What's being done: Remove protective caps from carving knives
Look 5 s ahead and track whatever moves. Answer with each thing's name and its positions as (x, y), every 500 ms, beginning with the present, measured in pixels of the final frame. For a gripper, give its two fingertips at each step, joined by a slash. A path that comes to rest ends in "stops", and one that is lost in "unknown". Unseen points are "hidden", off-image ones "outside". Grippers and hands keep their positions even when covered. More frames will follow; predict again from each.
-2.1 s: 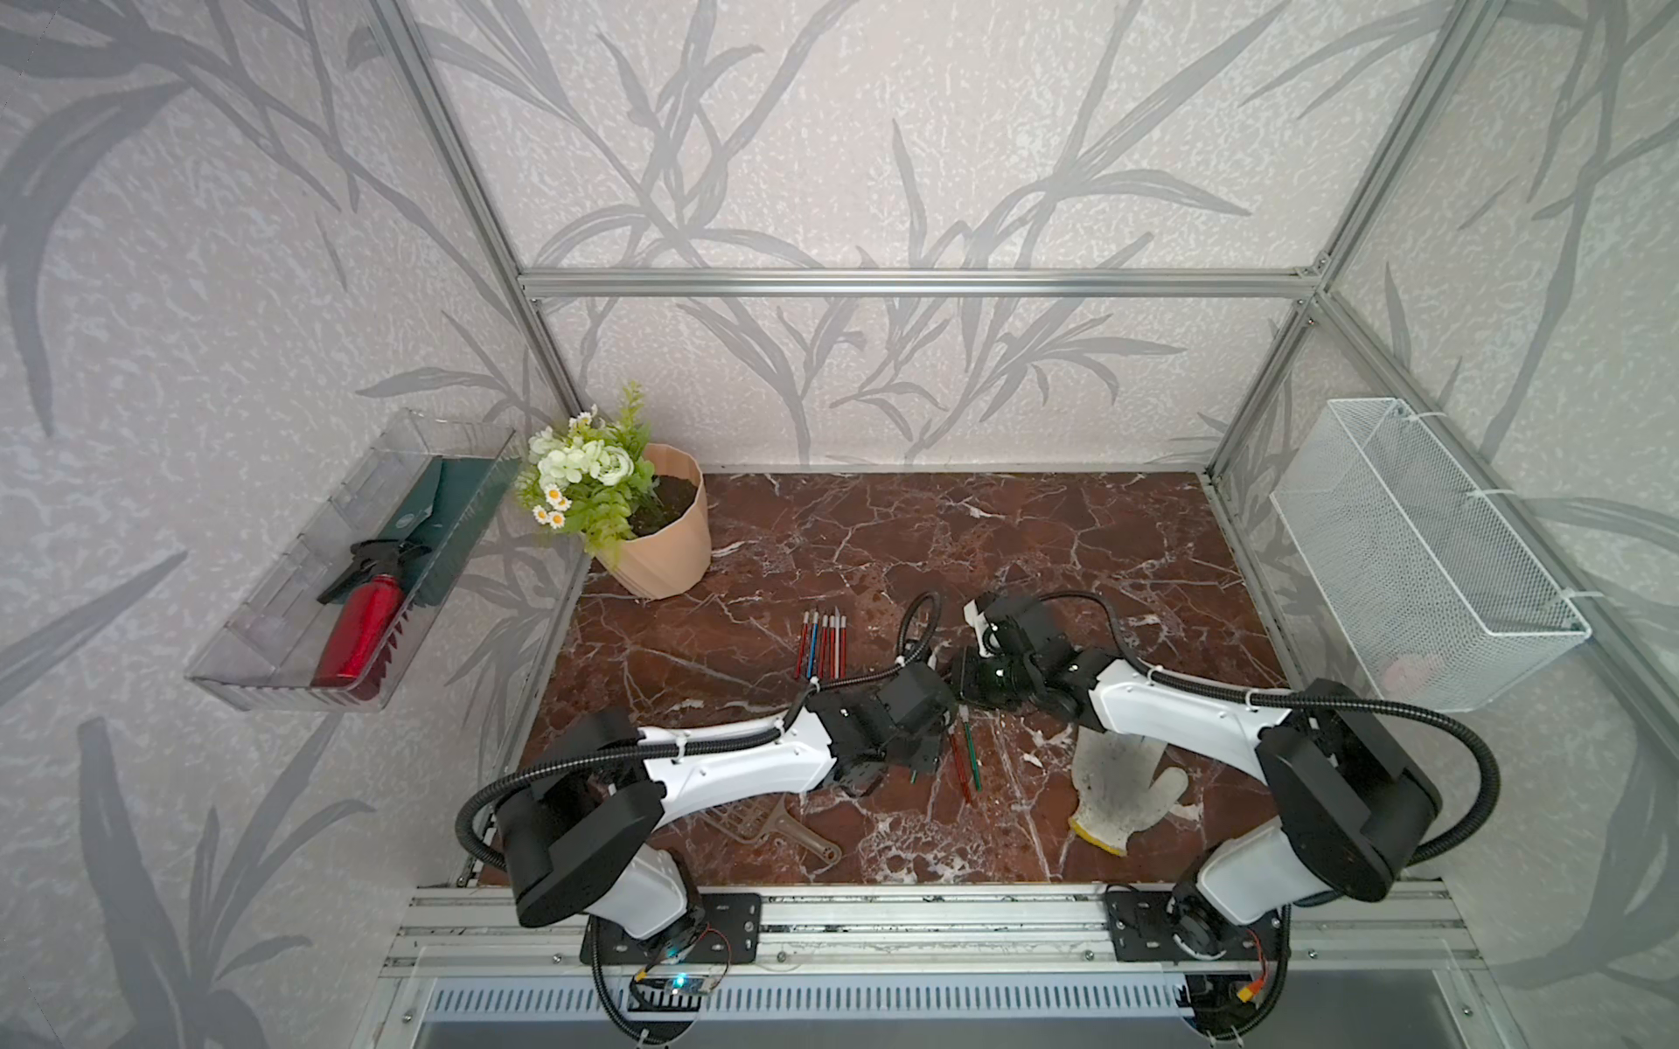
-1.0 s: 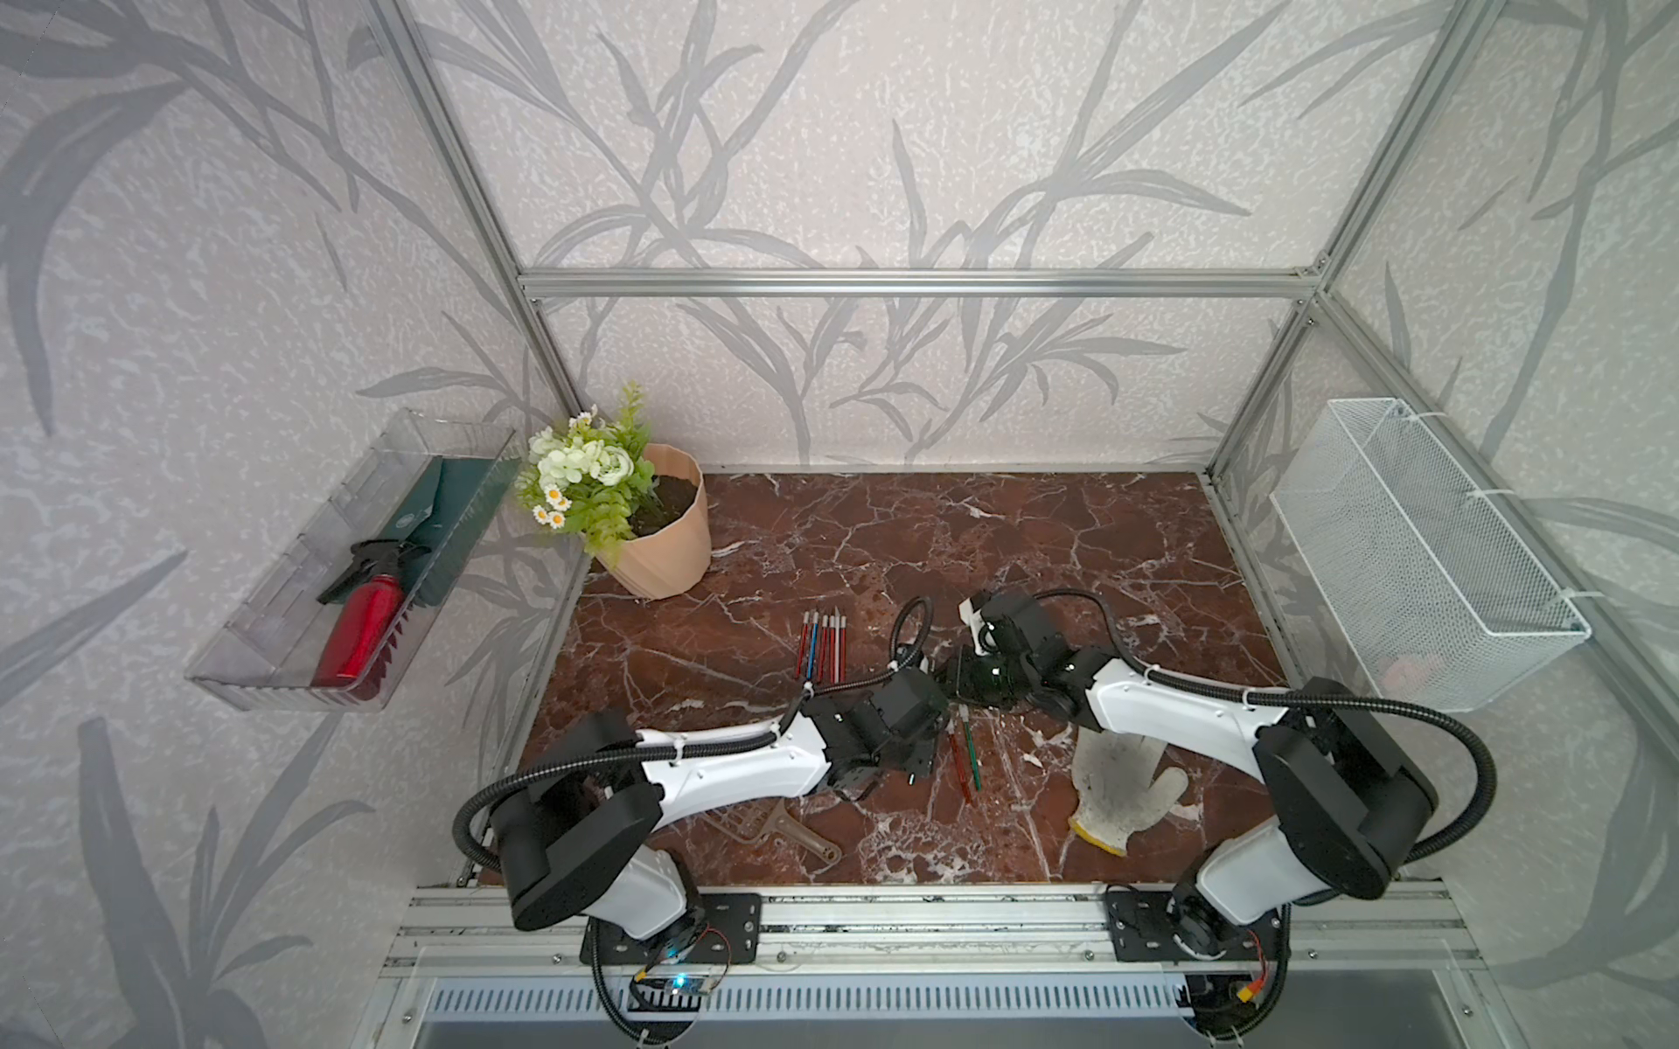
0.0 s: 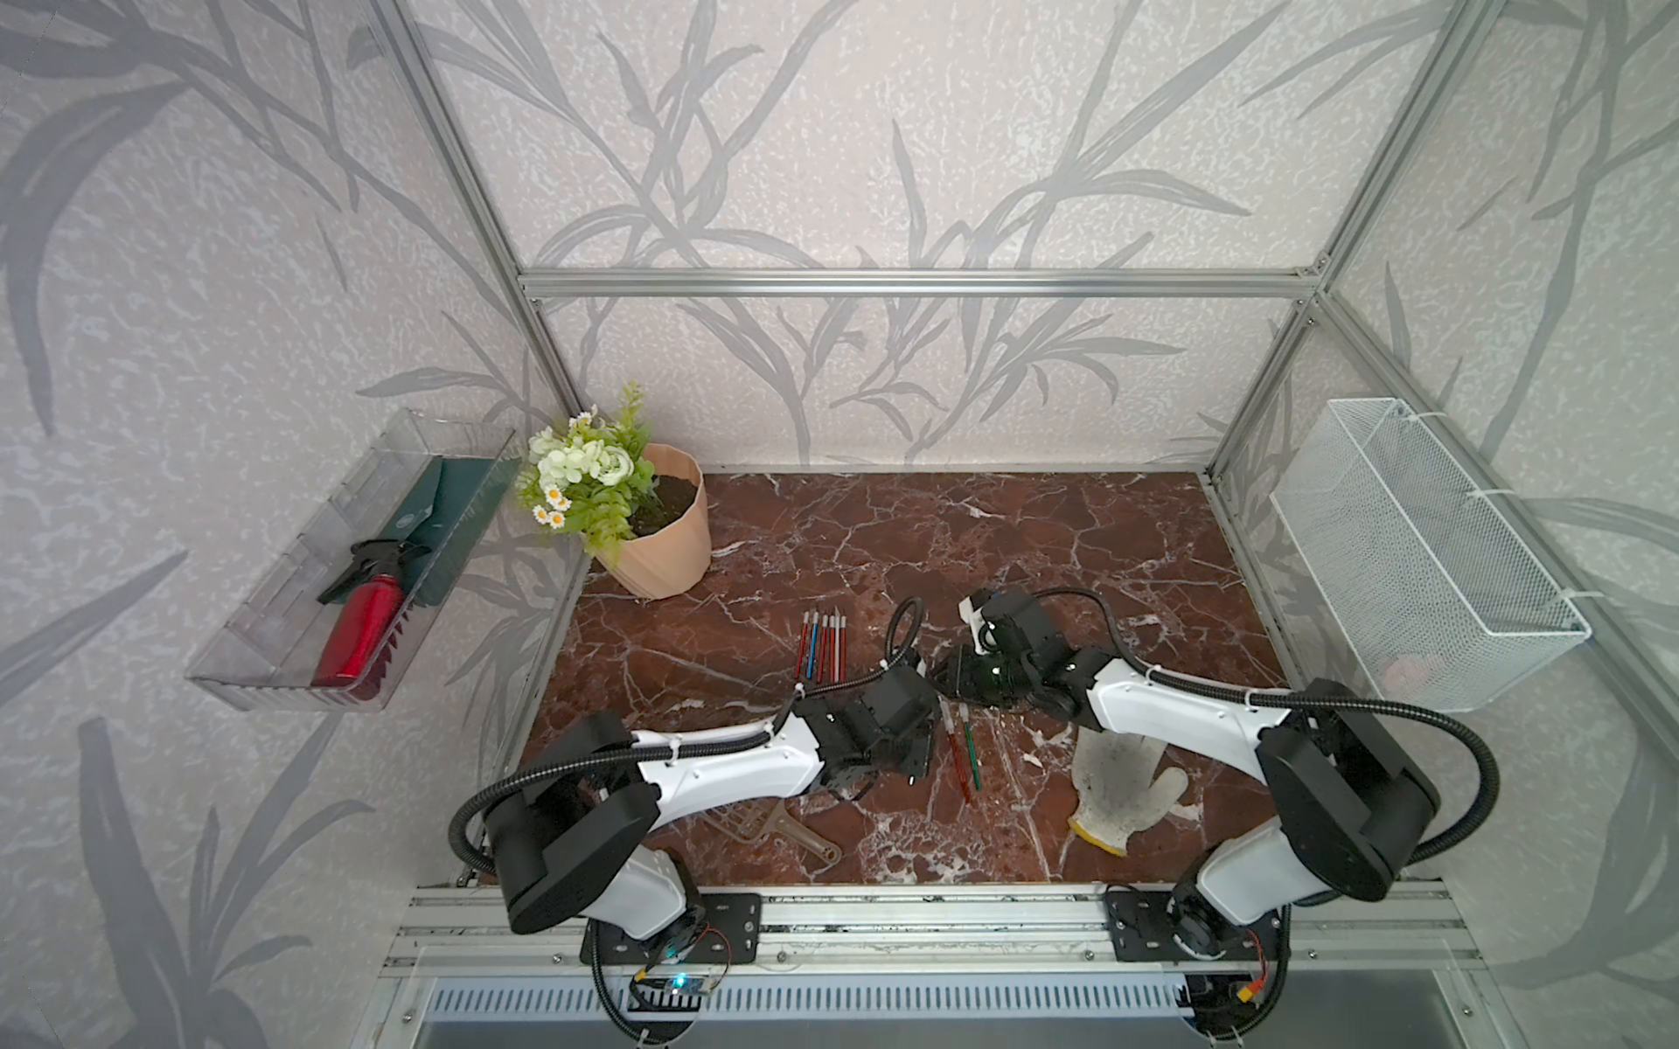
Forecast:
translucent protective cap: (939, 679) (937, 677) (937, 677) (937, 677) (937, 677) (936, 676) (935, 670) (940, 660) (943, 653) (956, 643) (982, 649)
right gripper: (934, 671)/(937, 684) (931, 671)/(934, 682) (931, 671)/(934, 682) (931, 671)/(934, 682) (931, 671)/(934, 682) (931, 671)/(934, 681) (930, 664)/(932, 675) (937, 651)/(940, 662) (942, 640)/(947, 650) (956, 629)/(961, 638) (979, 633)/(985, 641)

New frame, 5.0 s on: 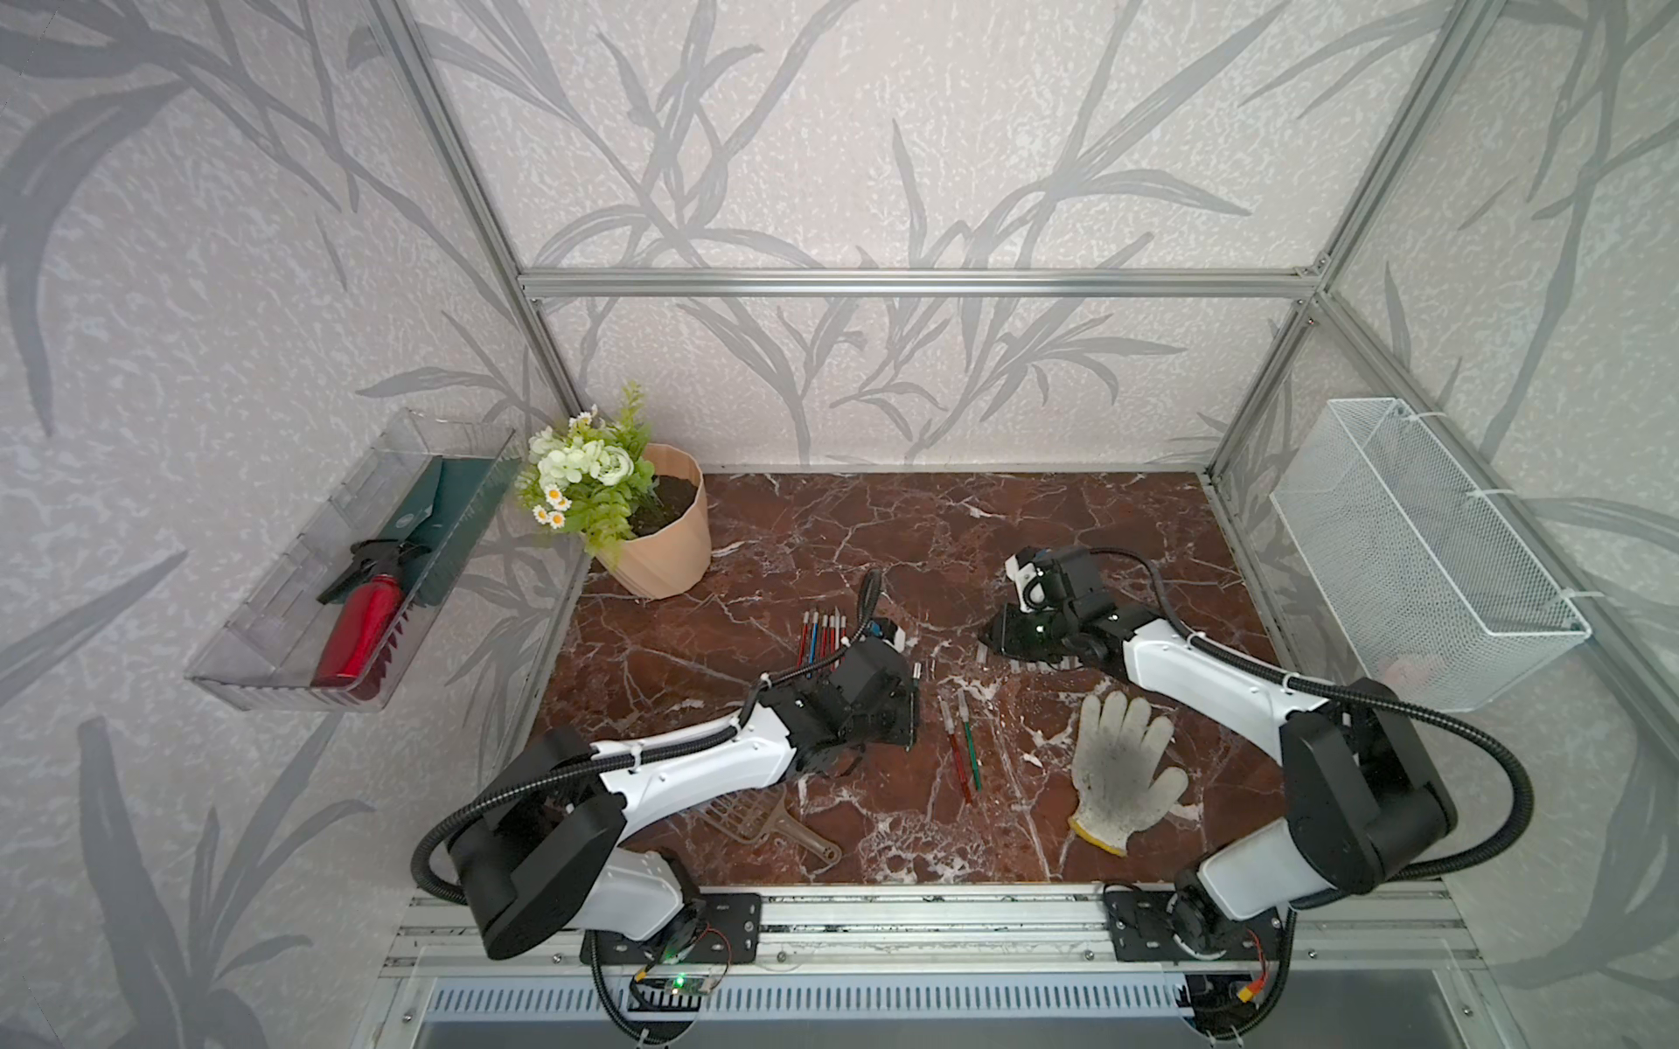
dark green carving knife: (916, 700) (908, 696) (907, 695) (911, 695) (916, 697) (918, 698) (913, 690) (905, 679) hidden hidden (858, 653)
left gripper: (910, 700)/(918, 703) (903, 698)/(911, 701) (902, 698)/(909, 700) (906, 698)/(914, 700) (911, 698)/(919, 700) (913, 698)/(921, 700) (908, 691)/(916, 694) (897, 677)/(905, 679) (884, 667)/(892, 670) (864, 663)/(872, 665) (855, 658)/(864, 661)
right gripper: (981, 635)/(986, 643) (992, 646)/(999, 650) (995, 652)/(1003, 655) (994, 653)/(1004, 656) (993, 651)/(1006, 654) (992, 649)/(1007, 652) (997, 648)/(1011, 655) (997, 657)/(1011, 673) (986, 673)/(1005, 695) stops

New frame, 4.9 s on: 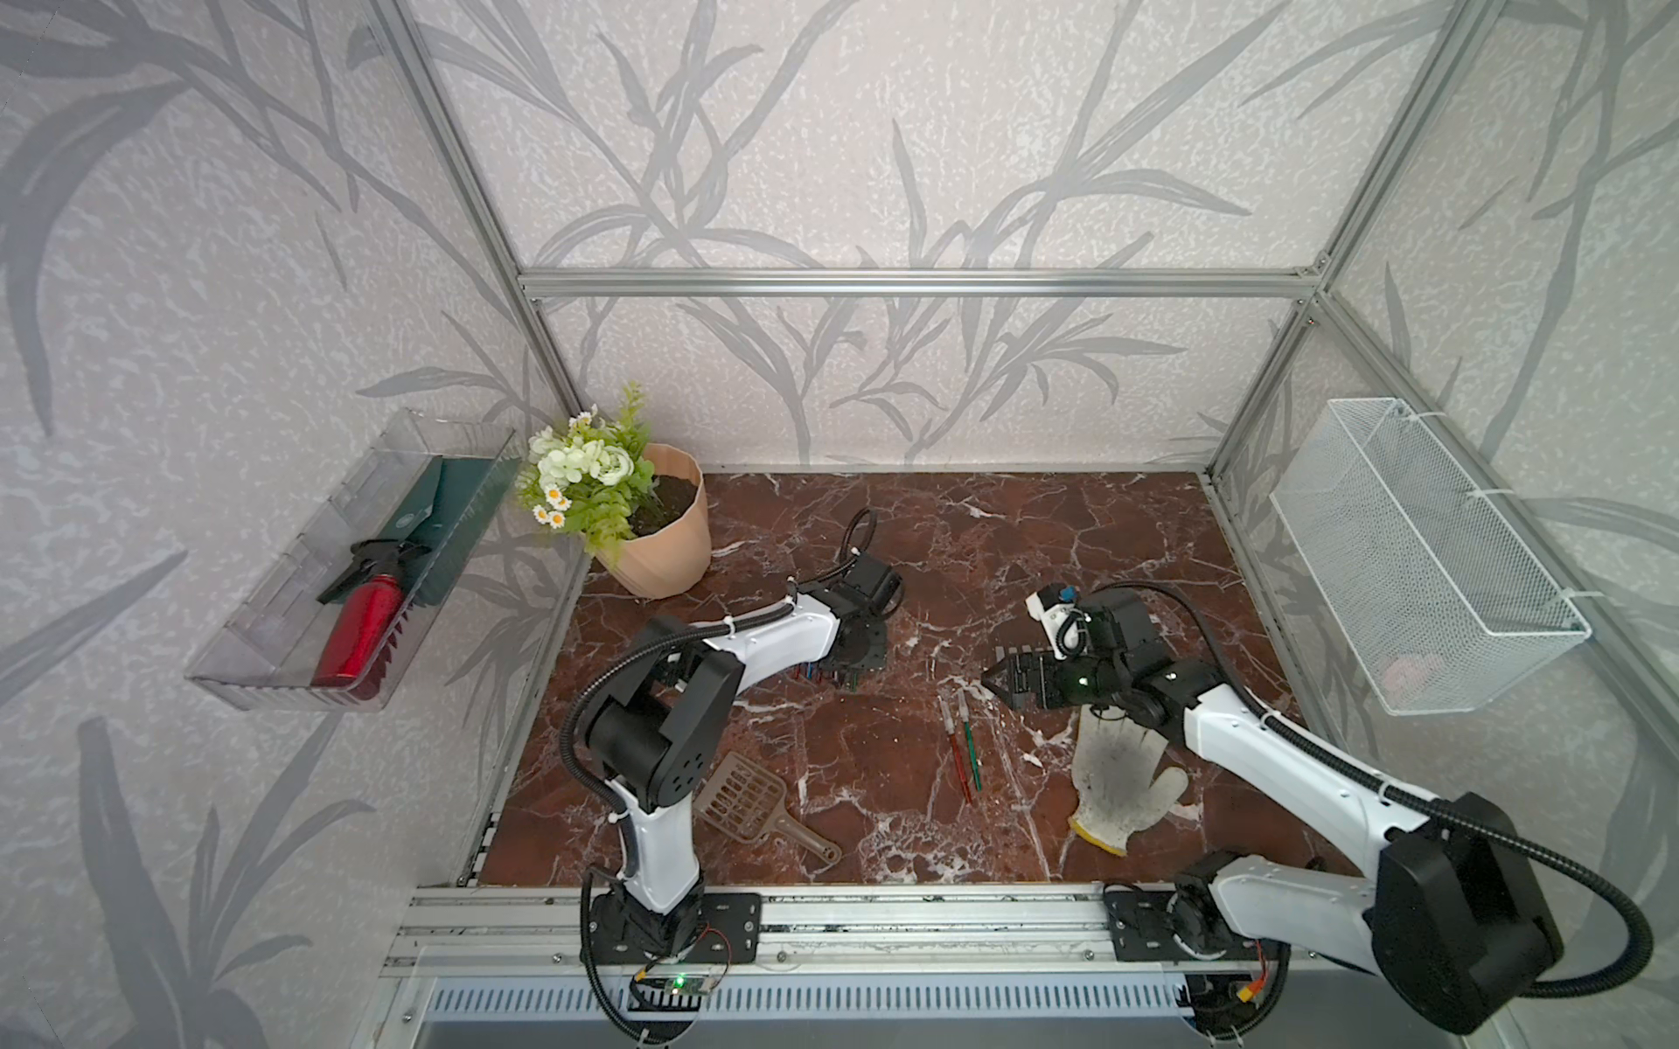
red carving knife: (958, 755) (958, 755) (958, 755) (958, 755) (958, 755) hidden hidden hidden hidden (934, 713) (932, 709)
translucent protective cap: (947, 719) (947, 719) (947, 719) (947, 719) hidden hidden hidden hidden hidden (937, 669) (938, 666)
left gripper: (855, 658)/(863, 661) (853, 658)/(866, 661) (850, 658)/(868, 661) (887, 688)/(906, 691) (944, 740)/(963, 742) (961, 760)/(980, 761) (971, 770)/(985, 770) (970, 763)/(979, 765) (954, 744)/(962, 746) (935, 726)/(943, 729) (926, 718)/(933, 721)
right gripper: (984, 679)/(1005, 703) (984, 679)/(1005, 703) (984, 679)/(1005, 703) (1003, 700)/(1025, 725) (1023, 721)/(1052, 755) (1029, 729)/(1059, 763) (1031, 732)/(1062, 766) (1028, 727)/(1058, 761) (1013, 710)/(1039, 741) (994, 686)/(1016, 712) (975, 673)/(995, 694)

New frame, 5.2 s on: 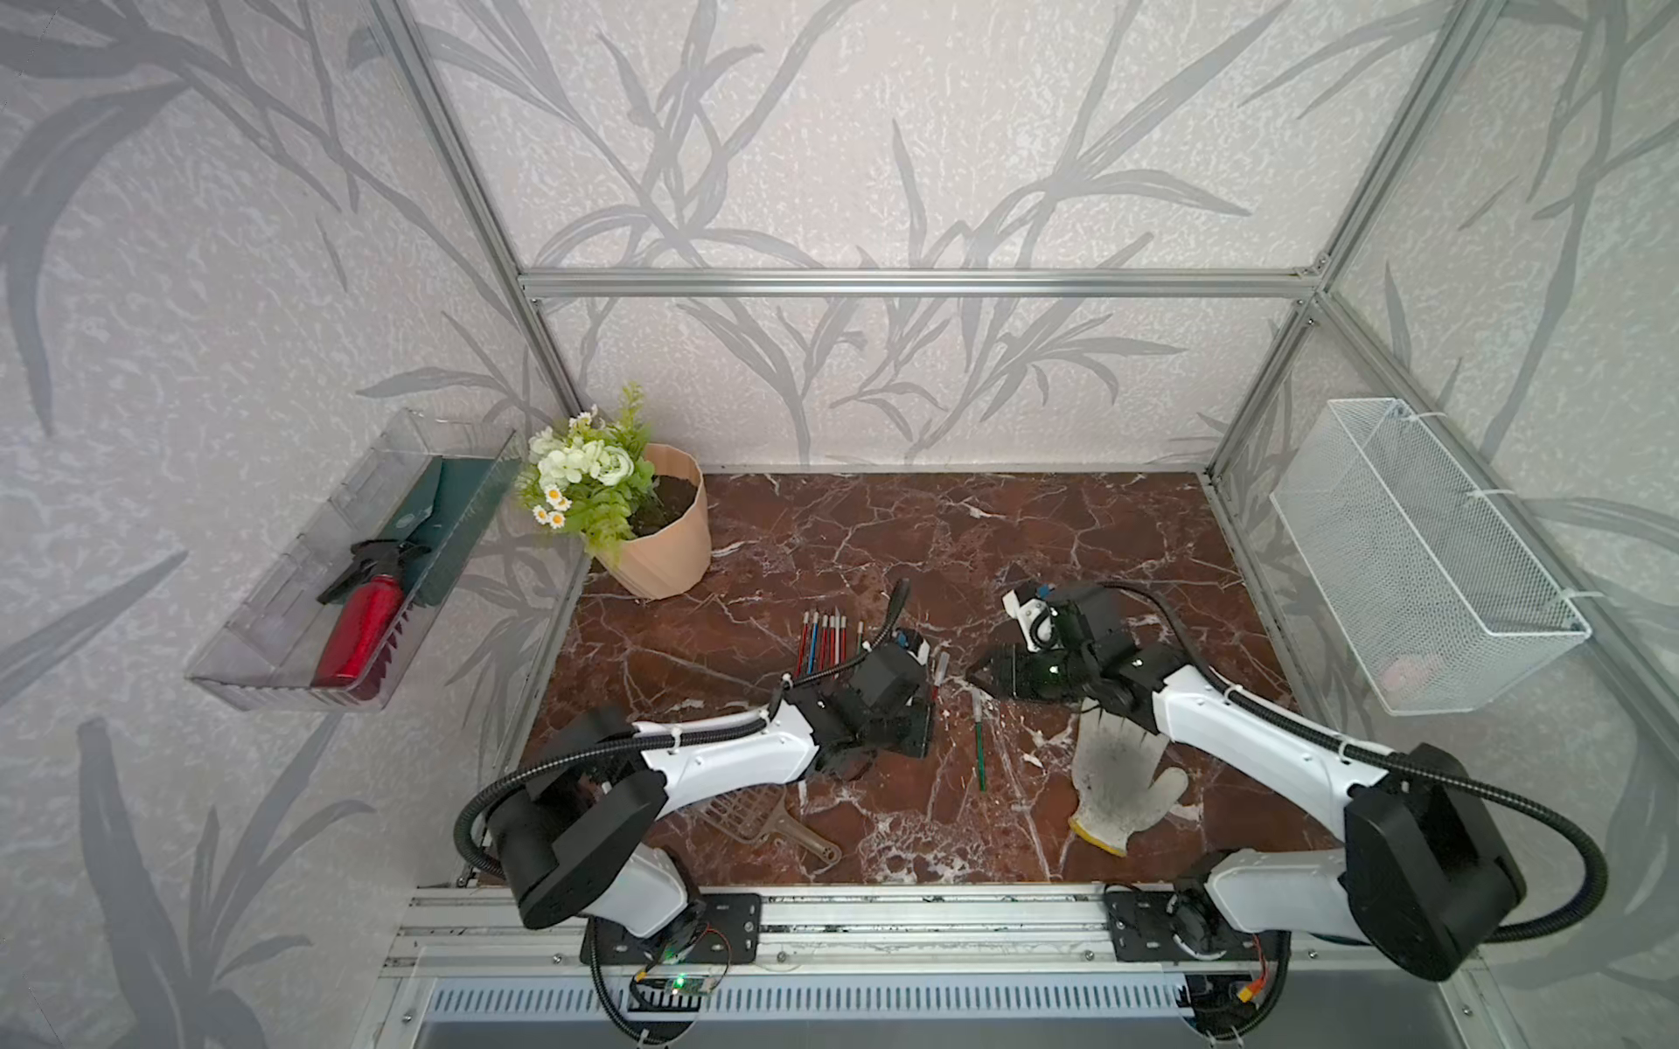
right gripper: (968, 671)/(986, 690) (958, 663)/(973, 679) (952, 649)/(964, 665) (950, 645)/(960, 657) (949, 643)/(956, 652) (947, 642)/(952, 650) (949, 638)/(954, 646) (955, 632)/(961, 640) stops

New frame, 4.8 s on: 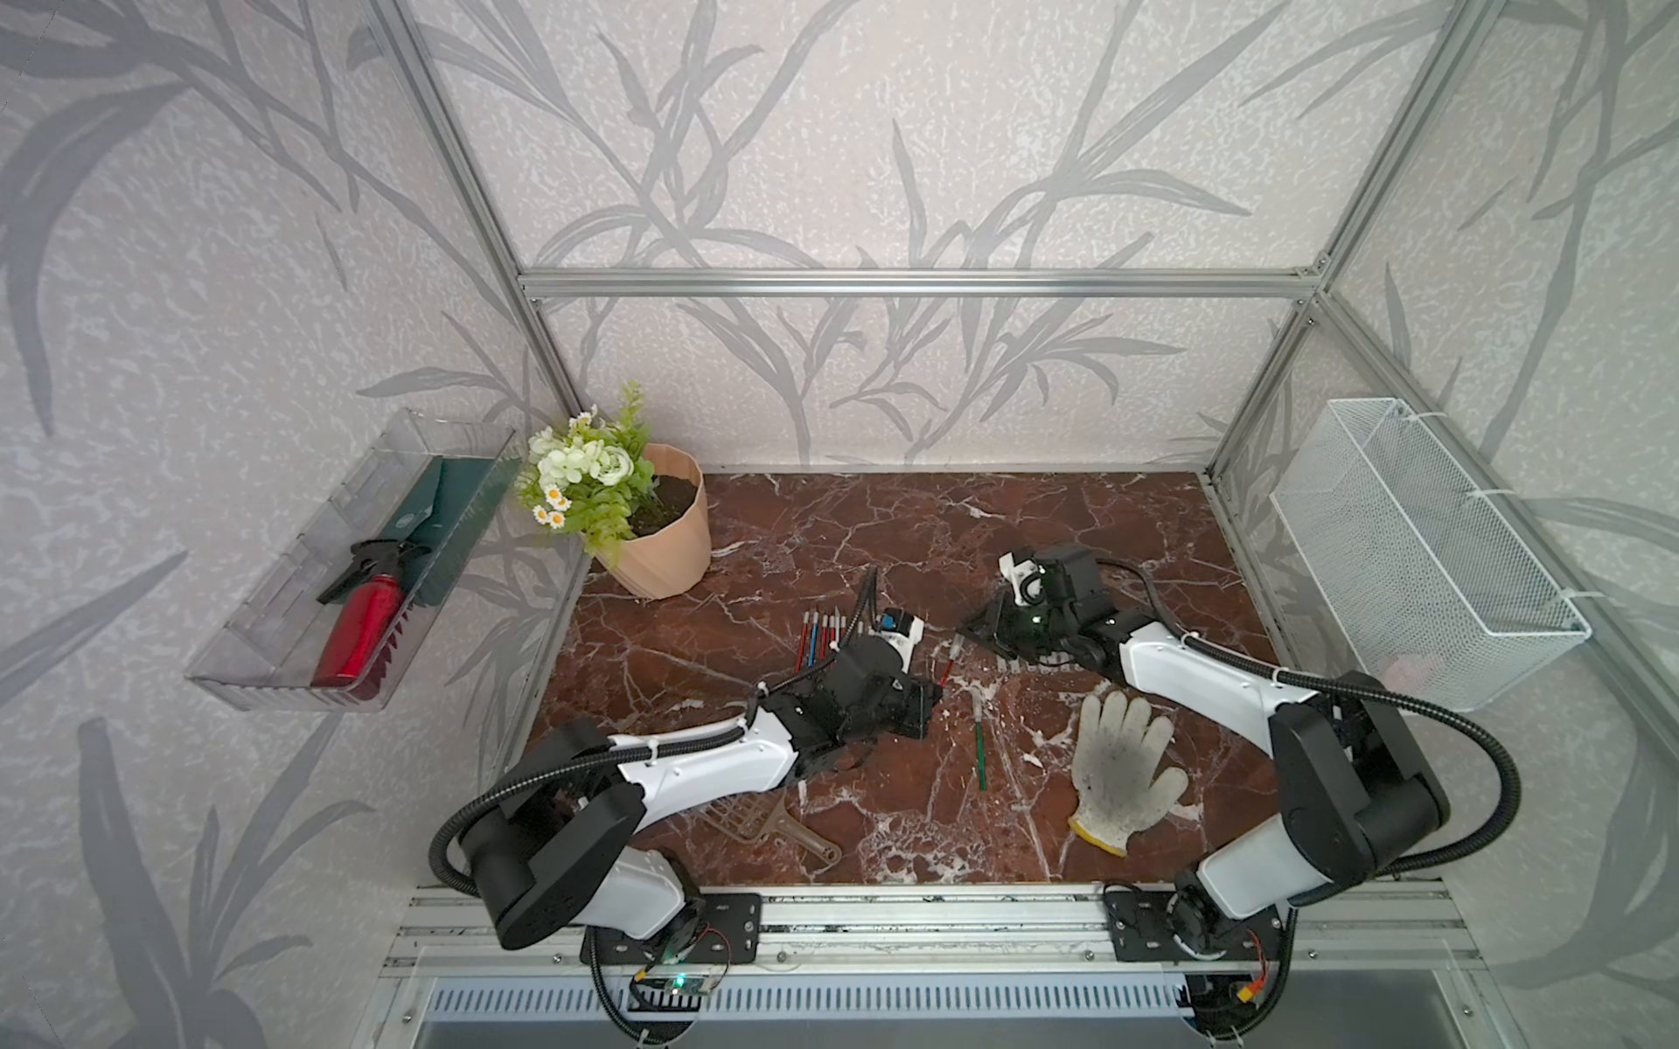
red carving knife: (934, 684) (934, 682) (921, 713) (912, 718) (905, 700) (902, 698) (893, 694) stops
translucent protective cap: (958, 640) (960, 638) (985, 601) (1000, 603) (997, 637) (984, 656) stops
left gripper: (926, 692)/(934, 695) (926, 690)/(934, 693) (918, 722)/(926, 725) (910, 727)/(918, 729) (900, 708)/(908, 711) (897, 705)/(905, 708) (887, 703)/(895, 706) stops
right gripper: (960, 627)/(965, 635) (962, 625)/(968, 633) (990, 588)/(995, 596) (1001, 588)/(1007, 596) (992, 621)/(1000, 627) (979, 645)/(986, 648) (979, 650)/(986, 653) stops

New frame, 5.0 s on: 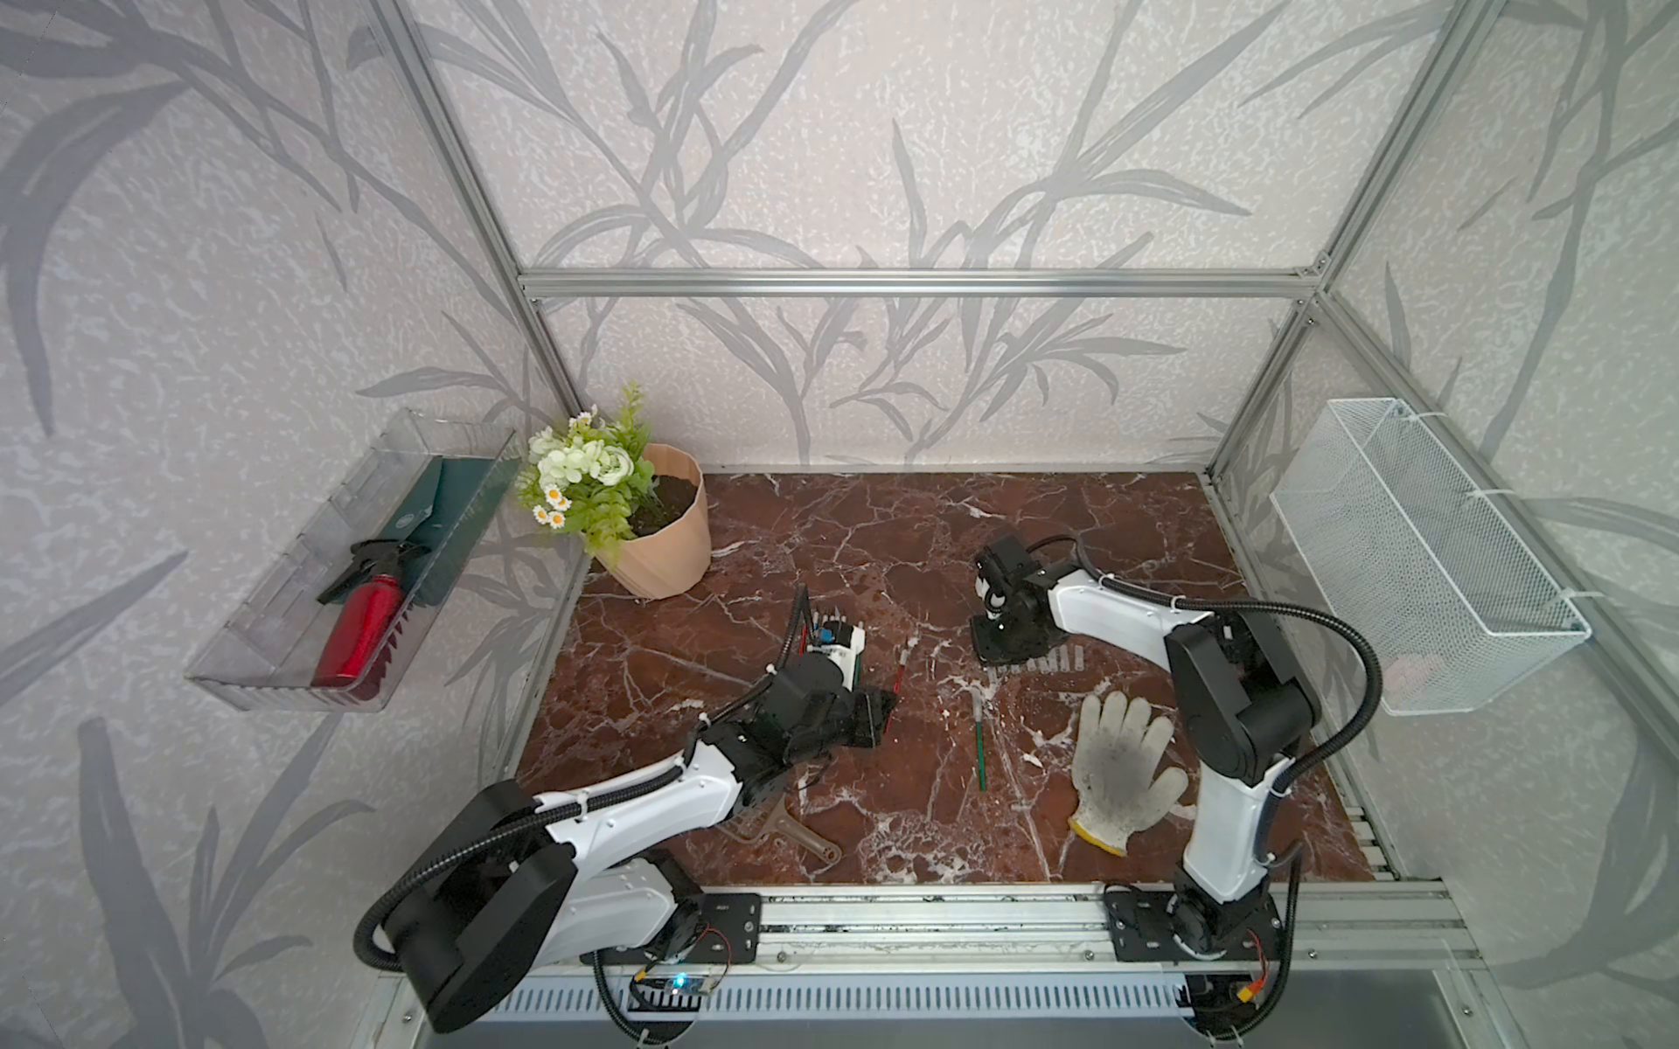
left gripper: (881, 700)/(889, 703) (881, 700)/(889, 703) (881, 700)/(889, 703) (879, 693)/(886, 696) (877, 685)/(885, 688) (883, 675)/(891, 678) stops
right gripper: (979, 661)/(992, 661) (976, 653)/(990, 654) (973, 645)/(989, 648) (981, 652)/(995, 662) (984, 661)/(1000, 678) (975, 675)/(1000, 700) (976, 679)/(1010, 711) stops

